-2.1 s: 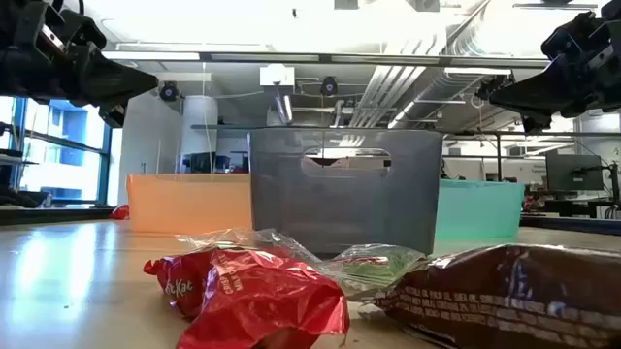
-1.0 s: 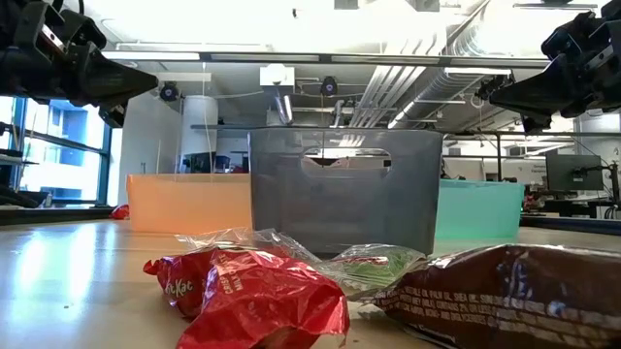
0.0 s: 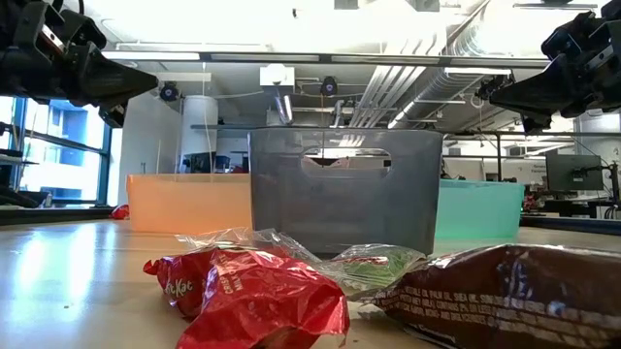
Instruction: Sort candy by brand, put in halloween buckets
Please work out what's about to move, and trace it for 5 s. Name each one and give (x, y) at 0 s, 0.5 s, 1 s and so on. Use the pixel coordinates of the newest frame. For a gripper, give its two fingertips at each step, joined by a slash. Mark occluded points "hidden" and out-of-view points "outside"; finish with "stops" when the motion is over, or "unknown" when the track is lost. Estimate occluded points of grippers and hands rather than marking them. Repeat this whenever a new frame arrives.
robot's right gripper: (492, 100)/(490, 102) (490, 101)/(489, 102) (485, 68)/(484, 70) outside/(469, 0) (431, 139)/(433, 140) (436, 195)/(446, 196) (427, 210)/(446, 210) (437, 218)/(452, 216) (445, 216)/(447, 216) (402, 155)/(402, 155) (458, 129)/(458, 129)

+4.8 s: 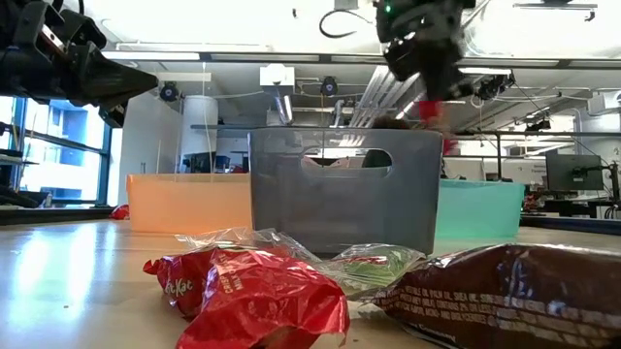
robot's right gripper: (438, 108)/(438, 108) (455, 163)/(455, 163) (460, 151)/(467, 156) outside outside outside outside outside outside outside outside

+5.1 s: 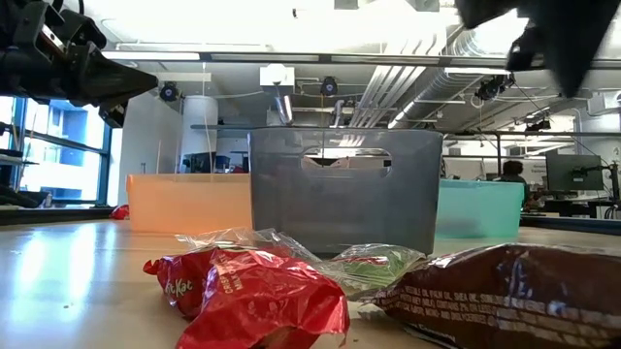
robot's right gripper: (571, 98)/(571, 99) outside outside outside (619, 134)/(618, 134) outside outside outside outside (410, 126)/(411, 126) (402, 124)/(409, 137)

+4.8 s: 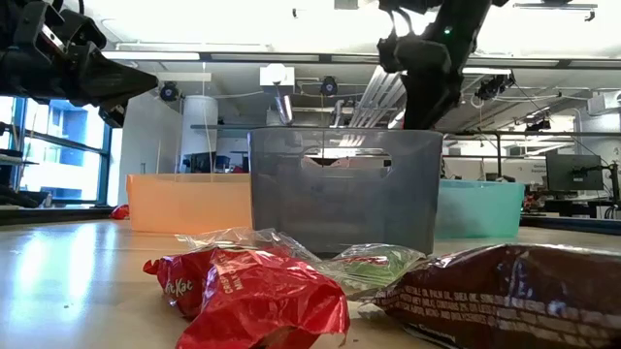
red KitKat candy: (252, 298) (252, 298) (252, 298) (256, 298) (279, 244) (323, 111) (368, 27) (420, 125) hidden hidden hidden
brown candy packet: (509, 298) (509, 298) (509, 298) (509, 298) (513, 298) (524, 298) (532, 298) stops
robot's right gripper: (405, 140)/(410, 144) outside/(365, 11) outside (157, 149)/(268, 198) (242, 319)/(312, 293) (214, 102)/(226, 111) (365, 62)/(367, 63) (438, 142)/(440, 143) (445, 158)/(456, 161) (449, 135)/(458, 140) (384, 85)/(397, 108)

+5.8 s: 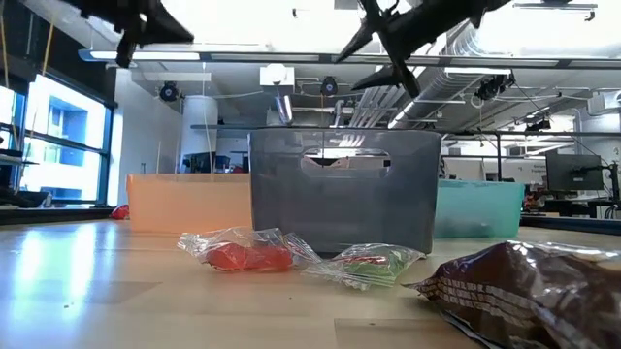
red KitKat candy: (123, 212) (123, 212) (123, 212) (123, 212) (122, 213) (121, 213) (120, 213) (123, 213) (127, 213) (131, 212) (193, 150)
robot's left gripper: (194, 49)/(196, 46) (131, 158)/(150, 160) (126, 185)/(147, 192) (127, 196)/(148, 202) (131, 206)/(153, 210) (131, 218)/(156, 221) (122, 181)/(144, 184) (121, 201)/(143, 206) (120, 208)/(132, 211) (134, 207)/(134, 207) (188, 148)/(188, 148)
robot's right gripper: (335, 65)/(350, 89) (355, 93)/(367, 112) (366, 103)/(376, 120) stops

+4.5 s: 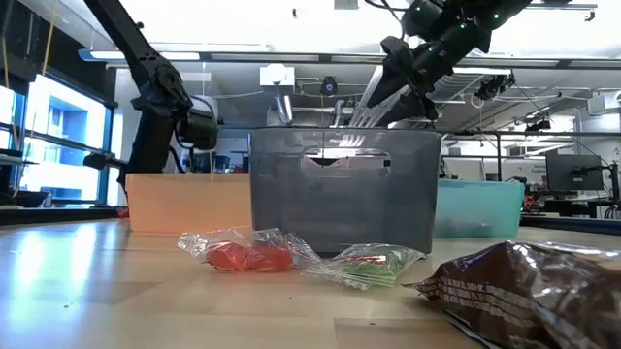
red KitKat candy: (131, 212) (193, 150) (289, 93) (407, 103) hidden hidden hidden hidden hidden hidden hidden
robot's left gripper: (134, 207)/(134, 207) (188, 148)/(188, 148) (284, 101)/(284, 101) (397, 114)/(398, 113) (398, 136)/(412, 123) (235, 90)/(258, 59) outside outside outside outside outside
robot's right gripper: (369, 108)/(380, 124) (366, 105)/(377, 121) (363, 56)/(370, 78) (383, 26)/(392, 47) (387, 39)/(396, 59) (406, 71)/(417, 88) stops

